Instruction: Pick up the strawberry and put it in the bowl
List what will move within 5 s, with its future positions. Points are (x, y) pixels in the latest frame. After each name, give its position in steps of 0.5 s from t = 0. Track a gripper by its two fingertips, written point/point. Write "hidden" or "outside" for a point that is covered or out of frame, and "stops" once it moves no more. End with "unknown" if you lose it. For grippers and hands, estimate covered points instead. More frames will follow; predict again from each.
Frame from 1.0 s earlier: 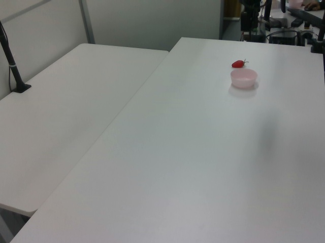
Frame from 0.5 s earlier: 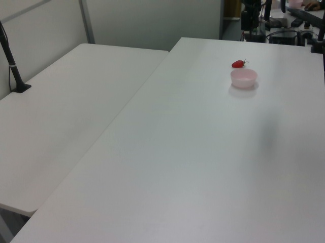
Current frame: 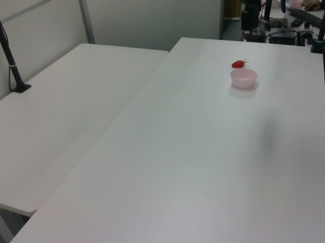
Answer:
red strawberry: (238, 64) (238, 64) (238, 64) (238, 64) (238, 64) (238, 64) (238, 64) (235, 63) (235, 52) (239, 54) (240, 63)
gripper: (255, 27)/(248, 39) (254, 26)/(249, 37) (249, 35)/(244, 45) (247, 42)/(243, 50) (246, 49)/(241, 58) (243, 58)/(239, 66) (243, 63)/(239, 69) (240, 64)/(237, 69) (239, 53)/(236, 57) (244, 54)/(241, 59) (242, 63)/(240, 67)

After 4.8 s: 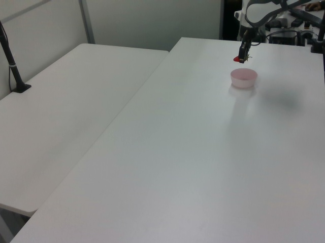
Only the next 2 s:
red strawberry: (240, 59) (239, 69) (240, 75) (241, 80) (241, 80)
gripper: (244, 59)/(242, 63) (243, 69)/(241, 73) (249, 54)/(247, 63) (243, 45)/(239, 55) (258, 27)/(251, 37)

